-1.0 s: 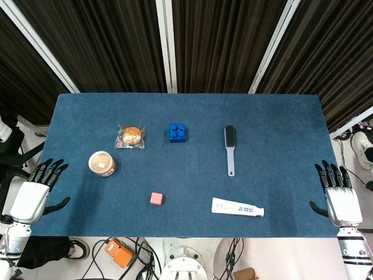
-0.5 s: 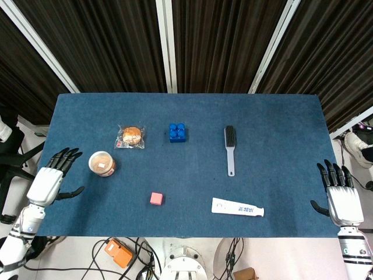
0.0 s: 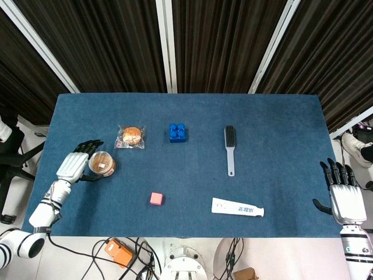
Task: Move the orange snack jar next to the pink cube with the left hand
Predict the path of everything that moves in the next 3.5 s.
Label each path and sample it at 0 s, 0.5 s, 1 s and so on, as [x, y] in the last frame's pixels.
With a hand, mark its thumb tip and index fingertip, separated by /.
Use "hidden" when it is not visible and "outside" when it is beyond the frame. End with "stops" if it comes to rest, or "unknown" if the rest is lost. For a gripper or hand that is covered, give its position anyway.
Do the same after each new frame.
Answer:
orange snack jar: [102, 164] [105, 161] [123, 162] [153, 172] [158, 179] stops
left robot hand: [101, 177]/[103, 142] [108, 173]/[109, 144] [126, 173]/[129, 148] [154, 185]/[162, 159] [160, 192]/[168, 166] [160, 196]/[171, 169] [157, 196]/[172, 165] [133, 191]/[145, 155]
right robot hand: [314, 199]/[321, 162] [314, 199]/[321, 162] [315, 199]/[323, 162] [317, 200]/[326, 162] [320, 201]/[330, 162] stops

